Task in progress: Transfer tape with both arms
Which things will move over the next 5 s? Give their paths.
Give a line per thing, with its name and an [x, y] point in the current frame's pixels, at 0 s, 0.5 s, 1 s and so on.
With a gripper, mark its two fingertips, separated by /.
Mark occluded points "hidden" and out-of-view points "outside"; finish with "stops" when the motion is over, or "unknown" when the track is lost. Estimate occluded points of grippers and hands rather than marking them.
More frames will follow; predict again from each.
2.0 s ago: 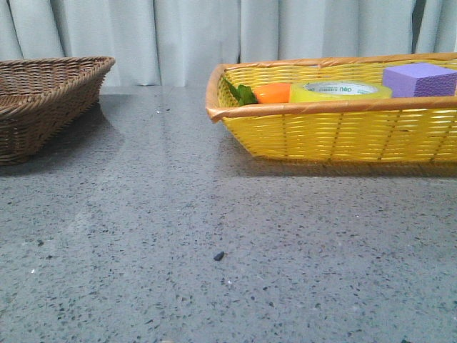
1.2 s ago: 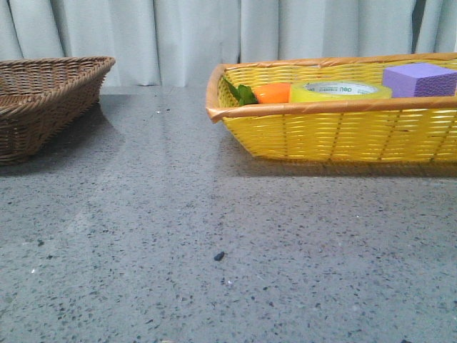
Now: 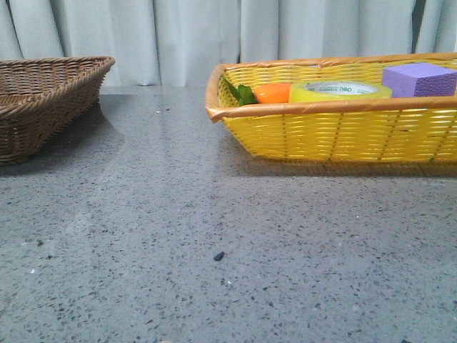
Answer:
yellow tape roll: [341, 107] [341, 107] [341, 107] [341, 107] [341, 107] [341, 107] [341, 107] [342, 107] [345, 96] [275, 90] [187, 85]
right gripper: outside outside outside outside outside outside [289, 96]/[331, 95] [296, 111]/[326, 107] [296, 99]/[320, 93] [220, 92]/[244, 85] [125, 88]/[151, 78]

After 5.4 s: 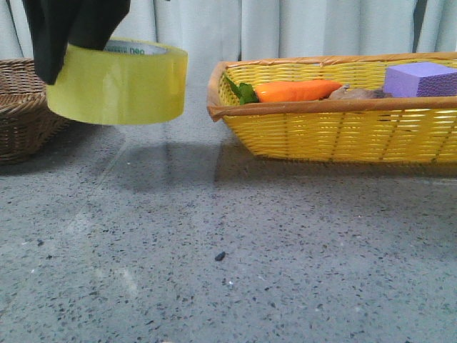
yellow tape roll: [117, 81] [108, 124] [99, 159] [95, 171] [95, 171] [95, 171] [95, 171] [97, 168] [106, 153] [70, 32] hidden
left gripper: outside outside outside outside outside outside [162, 142]/[119, 140] [169, 175]/[129, 168] [167, 160]/[130, 153] [123, 34]/[93, 27] outside
right gripper: [49, 84]/[77, 72] [52, 109]/[88, 99] [53, 79]/[85, 76] outside outside outside outside outside outside outside outside

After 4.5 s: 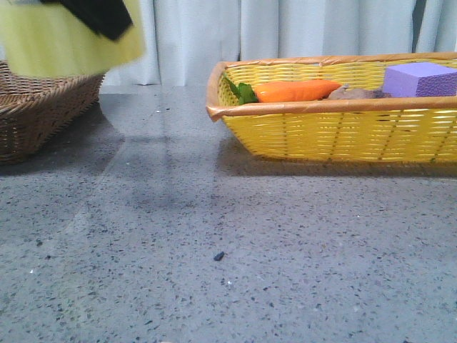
yellow tape roll: [70, 32] hidden [2, 74] [5, 87] [7, 93] [8, 99] stops
left gripper: [123, 34]/[93, 27] outside [15, 77]/[0, 74] [24, 89]/[3, 86] outside outside outside outside outside outside outside

